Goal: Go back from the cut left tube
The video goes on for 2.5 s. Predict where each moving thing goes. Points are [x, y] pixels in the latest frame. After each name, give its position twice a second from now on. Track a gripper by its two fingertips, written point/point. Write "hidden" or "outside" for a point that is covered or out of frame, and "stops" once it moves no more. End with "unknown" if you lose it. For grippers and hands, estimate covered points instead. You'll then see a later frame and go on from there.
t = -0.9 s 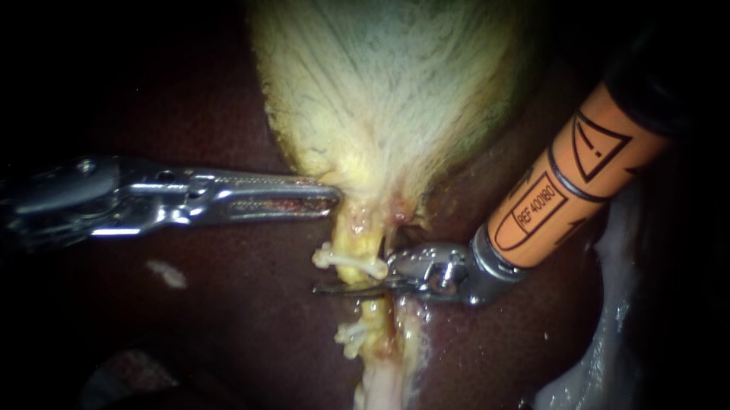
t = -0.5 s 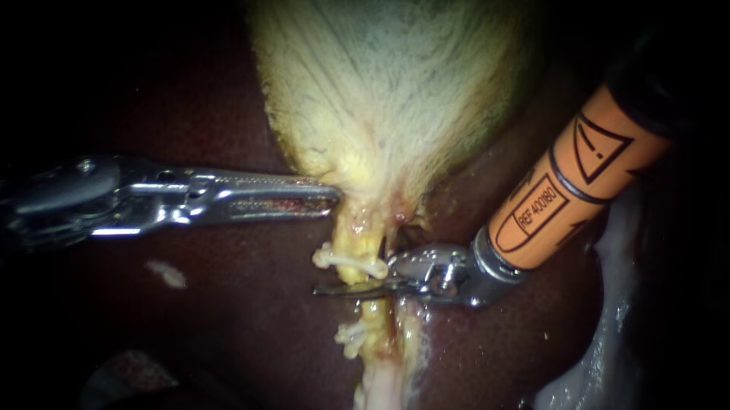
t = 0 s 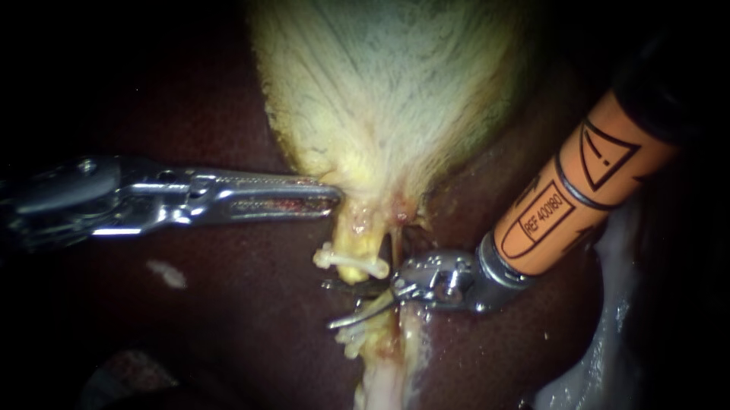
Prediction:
yellow tube stump with white clip: [358, 243] [358, 243] [358, 243] [360, 244] [371, 250] [378, 254]
left gripper (forceps): [340, 194]/[336, 211] [339, 194]/[336, 211] [338, 195]/[335, 212] [342, 198]/[338, 215] [362, 213]/[358, 229] [374, 222]/[370, 238]
right gripper (scissors): [322, 284]/[328, 326] [368, 269]/[380, 319] [415, 254]/[432, 311] [450, 228]/[468, 291] [455, 228]/[473, 291] [457, 228]/[476, 292]

